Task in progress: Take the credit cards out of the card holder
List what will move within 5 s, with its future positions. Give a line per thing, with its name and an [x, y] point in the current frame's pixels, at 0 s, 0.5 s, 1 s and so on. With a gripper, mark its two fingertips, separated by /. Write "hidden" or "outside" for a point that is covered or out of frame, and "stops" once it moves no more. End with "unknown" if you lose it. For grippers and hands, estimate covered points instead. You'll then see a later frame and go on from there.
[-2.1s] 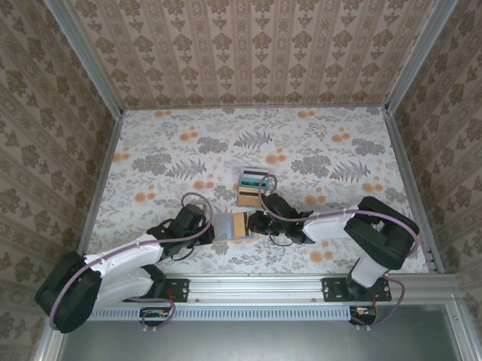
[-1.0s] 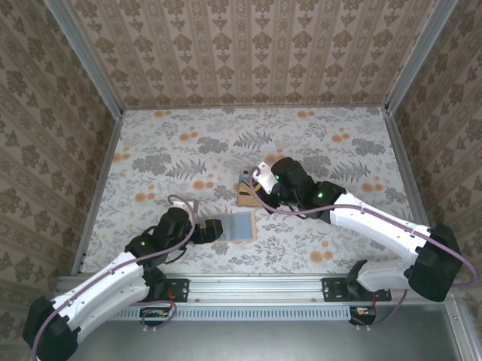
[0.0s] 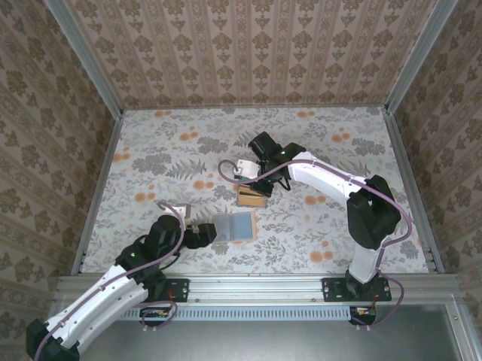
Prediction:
robot's left gripper: [191, 227]/[213, 226] [190, 227]/[212, 226] [190, 227]/[212, 226] [200, 231]/[212, 230] [212, 229]/[217, 228] [212, 230]/[216, 229] [212, 230]/[216, 230] [215, 229]/[227, 228] [219, 227]/[233, 226] [231, 225]/[243, 225] [237, 222]/[247, 223]
robot's right gripper: [254, 187]/[254, 187] [253, 193]/[254, 191] [253, 187]/[256, 180] [256, 192]/[260, 189] [256, 222]/[260, 221] [254, 226]/[258, 225] [254, 227]/[258, 226] [253, 227]/[257, 226] [253, 227]/[257, 226] [253, 227]/[257, 226] [255, 224]/[259, 223]

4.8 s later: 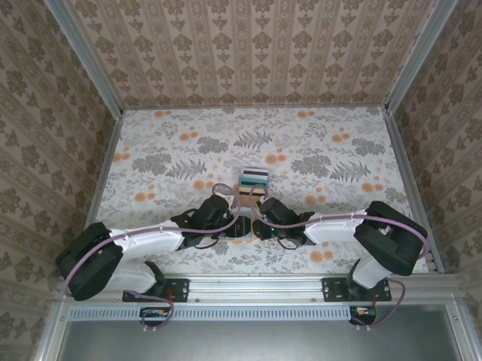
robot's left gripper: [237, 223]/[249, 224] [224, 215]/[227, 215] [212, 225]/[212, 225] stops
robot's right gripper: [255, 227]/[259, 226] [253, 222]/[257, 221] [234, 222]/[236, 222] [229, 224]/[232, 224] [228, 225]/[231, 225] [228, 225]/[232, 225] [229, 226]/[233, 226] [230, 226]/[231, 226] [234, 225]/[235, 225] stops

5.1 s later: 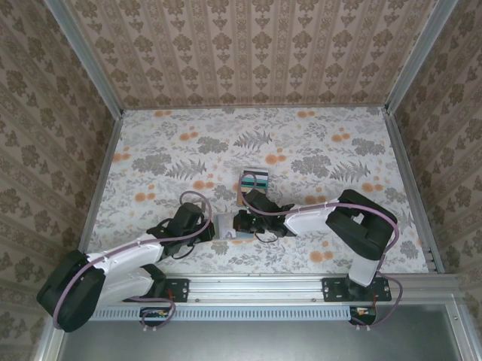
white patterned credit card: [227, 226] [237, 210] [248, 195] [249, 181] [250, 174] [252, 173] stops
robot's left gripper: [212, 229]/[212, 229] [211, 230]/[211, 230] [207, 229]/[213, 228] [198, 225]/[220, 223] [193, 228]/[213, 226] [191, 229]/[212, 226] [190, 229]/[211, 226] [190, 229]/[211, 226] [196, 229]/[210, 227] [207, 233]/[213, 232] [210, 232]/[215, 231]
robot's right gripper: [235, 224]/[235, 224] [252, 223]/[252, 223] [258, 200]/[259, 200] [252, 180]/[252, 180] [254, 172]/[254, 172] [256, 174]/[256, 173] [256, 176]/[256, 175] [256, 167]/[258, 161] [259, 168]/[263, 164] [253, 214]/[257, 212] [255, 226]/[257, 225]

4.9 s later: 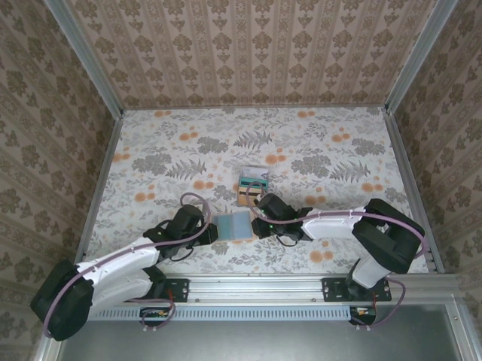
robot's left gripper: [211, 232]/[215, 231] [210, 233]/[215, 232] [214, 231]/[223, 230] [212, 229]/[234, 228] [212, 229]/[235, 229] [214, 228]/[236, 229] [209, 229]/[232, 229] [210, 225]/[233, 226] [208, 222]/[219, 221] [208, 225]/[210, 225] [210, 225]/[211, 225]
robot's right gripper: [255, 226]/[258, 225] [254, 225]/[255, 225] [254, 225]/[254, 225] [253, 225]/[254, 225] [253, 226]/[254, 225] [253, 226]/[254, 225] [253, 226]/[254, 226] [254, 225]/[256, 224] [251, 224]/[254, 223] [236, 219]/[240, 219] [225, 222]/[230, 222]

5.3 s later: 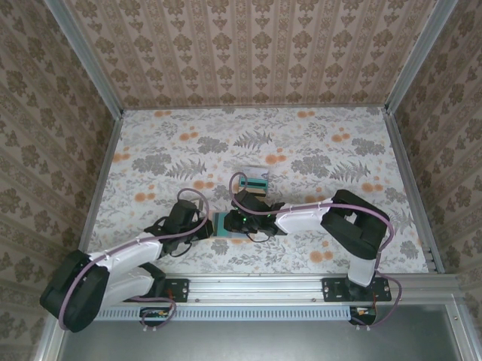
teal credit card: [222, 225] [223, 225] [223, 226] [224, 226] [224, 226] [224, 227] [227, 227] [226, 227] [223, 227] [236, 224] [251, 219]
robot's right gripper: [226, 224]/[230, 225] [227, 225]/[231, 225] [231, 227]/[235, 227] [228, 227]/[232, 228] [228, 228]/[231, 228] [230, 228]/[230, 228] [235, 226]/[235, 226] [230, 226]/[233, 227] [229, 226]/[230, 227] [241, 222]/[241, 222] [255, 217]/[255, 217]

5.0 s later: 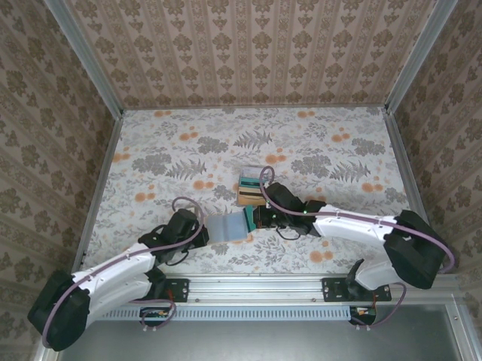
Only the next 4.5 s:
teal credit card: [251, 219] [251, 204] [251, 190] [252, 179] [253, 182] stops
robot's left gripper: [205, 234]/[206, 234] [195, 228]/[217, 225] [195, 225]/[217, 222] [193, 225]/[215, 222] [192, 227]/[213, 223] [192, 228]/[213, 224] [189, 228]/[211, 223] [177, 203]/[202, 197] [140, 176]/[166, 166] [129, 184]/[155, 176]
robot's right gripper: [255, 217]/[255, 217] [256, 185]/[256, 185] [260, 177]/[260, 177] [258, 176]/[258, 176] [257, 181]/[257, 180] [256, 180]/[259, 171] [267, 172]/[278, 163] [288, 178]/[315, 171] [316, 173]/[345, 173] [324, 173]/[352, 174]

